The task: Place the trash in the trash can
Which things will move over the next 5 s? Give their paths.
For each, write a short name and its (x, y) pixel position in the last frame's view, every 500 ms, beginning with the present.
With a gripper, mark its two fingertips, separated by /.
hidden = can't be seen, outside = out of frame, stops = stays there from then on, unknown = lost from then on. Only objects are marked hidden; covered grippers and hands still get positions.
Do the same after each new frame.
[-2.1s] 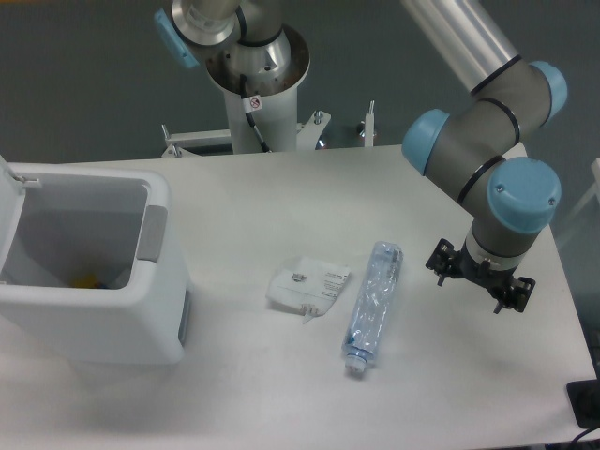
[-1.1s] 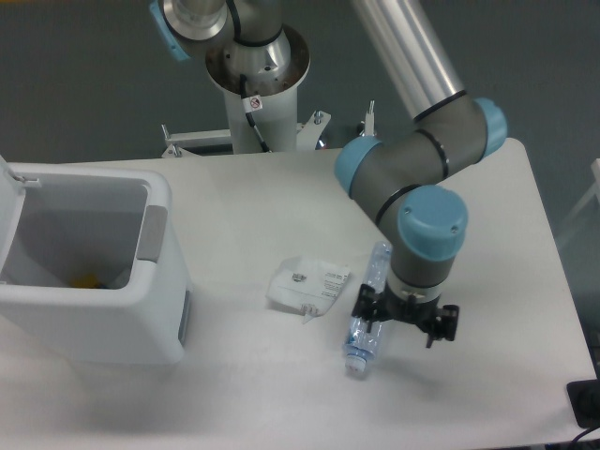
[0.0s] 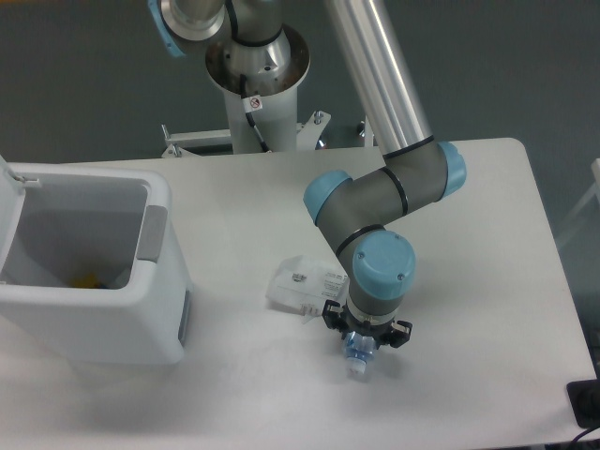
clear plastic bottle: (373, 307) (358, 315) (343, 322) (253, 276) (128, 235) (66, 245) (69, 270) (86, 283) (92, 287) stops
gripper: (377, 342)/(344, 332) (391, 350)/(360, 342) (353, 360)/(314, 350) (261, 345)/(216, 318) (104, 283)/(61, 242) (52, 282)/outside (159, 304)/(92, 246) (368, 319)/(316, 289) (358, 299)/(305, 285) (317, 274)/(267, 260) (307, 275)/(262, 257)

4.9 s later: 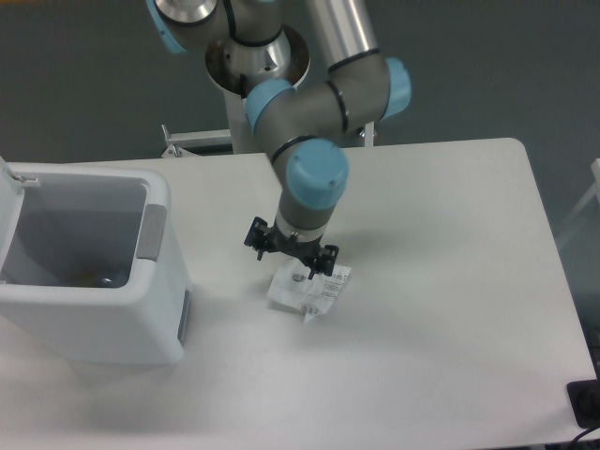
white paper wrapper: (308, 287) (308, 287) (311, 289) (303, 314) (269, 312) (177, 271) (94, 240) (96, 246) (124, 262) stops
gripper: (307, 272)/(261, 254) (296, 279)/(274, 270) (294, 283)/(294, 283) (308, 303)/(308, 303) (285, 297)/(285, 297) (213, 257)/(213, 257) (79, 189)/(79, 189) (85, 218)/(32, 171) (205, 264)/(140, 222) (408, 292)/(344, 266) (485, 293)/(422, 279)

